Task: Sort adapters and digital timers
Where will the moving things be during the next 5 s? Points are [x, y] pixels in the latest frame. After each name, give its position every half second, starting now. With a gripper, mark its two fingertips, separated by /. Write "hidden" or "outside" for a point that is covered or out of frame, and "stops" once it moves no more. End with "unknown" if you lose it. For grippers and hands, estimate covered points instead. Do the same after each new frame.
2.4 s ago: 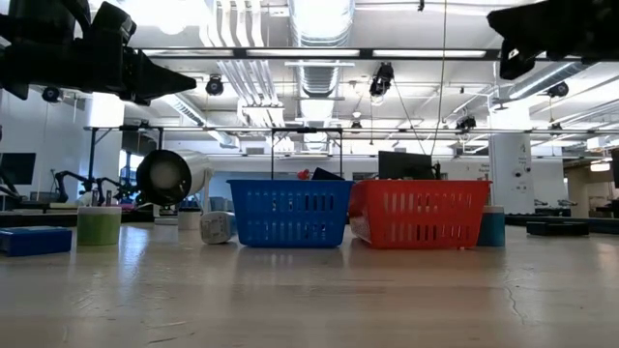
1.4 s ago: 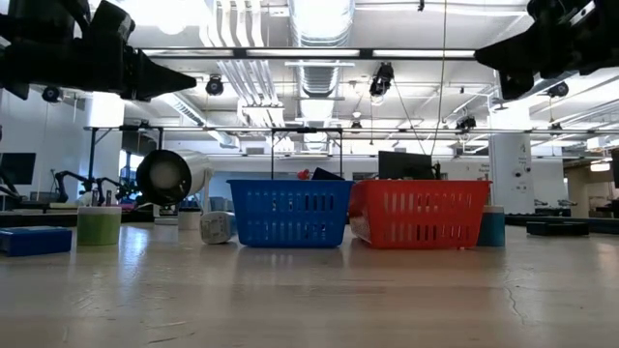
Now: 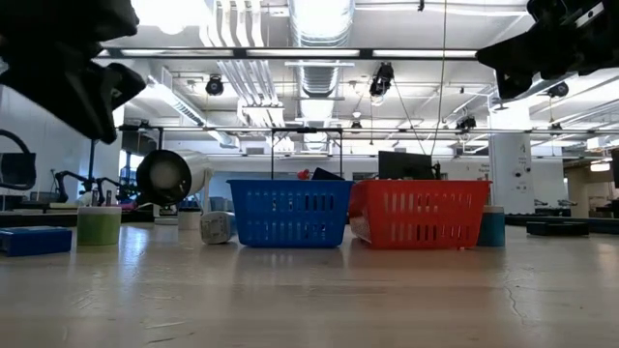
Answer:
blue rectangular box: [35, 241] [35, 241] [35, 241] [39, 200] [43, 159] [74, 109] [146, 46] [156, 58] [153, 78] stops
robot's left gripper: [111, 144]/[96, 141] [71, 187]/[15, 187] [50, 232]/outside [50, 250]/outside outside [107, 87]/[92, 86] [171, 31]/[168, 29] [164, 76]/[162, 74] [162, 92]/[160, 89] stops

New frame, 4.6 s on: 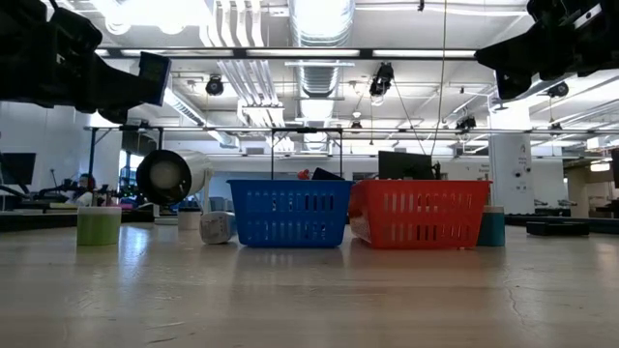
blue rectangular box: [153, 79] [150, 79] [184, 73] [265, 89] [303, 155] [312, 184] [301, 209] [294, 226] stops
robot's left gripper: [162, 92]/[159, 89] [161, 95]/[159, 93] [175, 79]/[171, 76] [270, 112]/[266, 110] [303, 183]/[300, 184] [301, 204]/[297, 205] [307, 179]/[296, 180] [261, 15]/[257, 7] [194, 40]/[194, 40] [190, 85]/[190, 84] [188, 99]/[188, 99]

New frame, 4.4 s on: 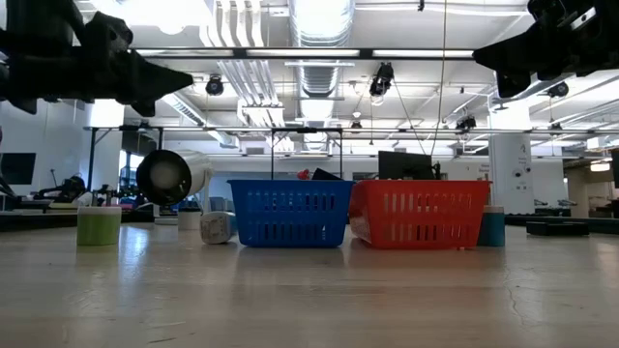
teal and white adapter: [488, 226] [488, 226] [488, 226] [488, 226] [488, 226] [488, 226] [488, 226] [488, 226] [491, 226] [493, 192] [471, 60]
robot's left gripper: [191, 81]/[191, 81] [188, 99]/[188, 99] stops
robot's right gripper: [474, 58]/[474, 58] [474, 57]/[474, 57] [471, 65]/[471, 65] [455, 85]/[455, 85] [463, 120]/[456, 123] [496, 164]/[468, 169] [514, 200]/[476, 207] [511, 233]/[472, 236] [496, 236]/[466, 239] [521, 227]/[494, 230] [468, 40]/[446, 48]

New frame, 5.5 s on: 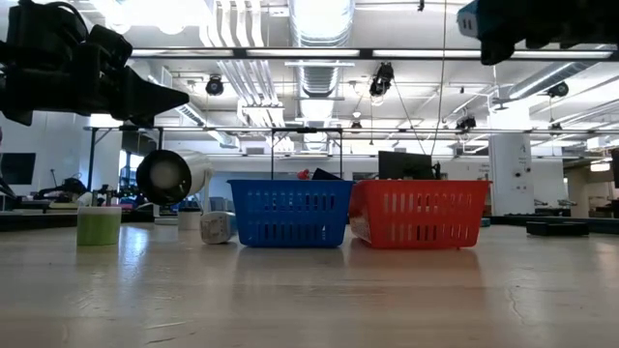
teal and white adapter: [477, 19] [512, 12] [514, 33] [507, 57] [500, 81] [464, 92] [422, 100] [392, 158] [399, 191] [402, 220] [403, 222]
red plastic basket: [419, 214] [419, 214] [419, 214] [419, 214] [419, 214] [419, 214] [419, 214] [419, 214] [415, 200] [417, 214] [417, 214]
robot's right gripper: [477, 8]/[461, 20] [512, 1]/[495, 15] [512, 23]/[497, 35] [499, 52]/[488, 62] [494, 80]/[486, 88] [477, 67]/[471, 75] [410, 104]/[409, 106] [386, 166]/[381, 162] [386, 199]/[379, 193] [385, 192]/[377, 186] [380, 141]/[375, 140]

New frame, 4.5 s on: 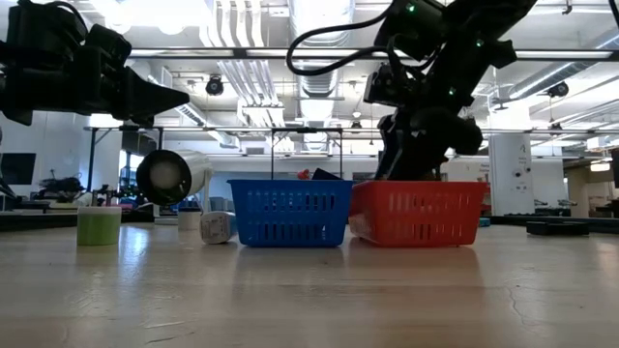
robot's left gripper: [188, 100]/[188, 100] [188, 100]/[188, 100] [188, 100]/[188, 100] [188, 100]/[188, 100] [188, 100]/[188, 100] [188, 100]/[188, 100] [188, 100]/[188, 100] [187, 102]/[187, 102] [166, 76]/[165, 76] [196, 32]/[196, 31] [215, 59]/[214, 59]
robot's right gripper: [385, 192]/[377, 186] [380, 141]/[375, 140] [440, 29]/[433, 36] [470, 32]/[470, 32] [462, 61]/[462, 61] [461, 66]/[461, 66] [461, 66]/[461, 66] [461, 66]/[461, 66] [461, 66]/[461, 66] [461, 67]/[461, 67] [449, 86]/[449, 86]

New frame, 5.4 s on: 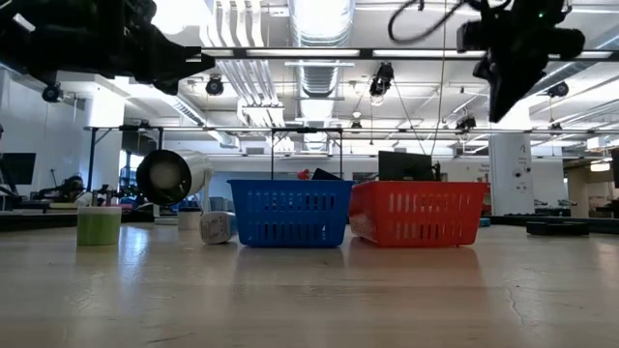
black rectangular box: [557, 229] [557, 229] [557, 229] [557, 229] [540, 225] [484, 177] [417, 117] [351, 57] [301, 38] [278, 29] [272, 26]
robot's left gripper: [214, 63]/[214, 63] [214, 63]/[214, 63] [214, 63]/[214, 63] [214, 63]/[214, 63] [214, 63]/[214, 63] [214, 63]/[214, 62] [212, 63]/[211, 63] [244, 29]/[239, 41] [277, 9]/[273, 45] [289, 6]/[287, 45] [296, 22]/[296, 49]
robot's right gripper: [497, 122]/[496, 122] [536, 173]/[522, 172] [567, 204]/[543, 205] [573, 230]/[549, 228] [564, 237]/[552, 236] [507, 181]/[500, 184] [409, 64]/[402, 75] [351, 34]/[343, 50] [302, 16]/[293, 31] [281, 14]/[273, 30] [281, 11]/[272, 28]

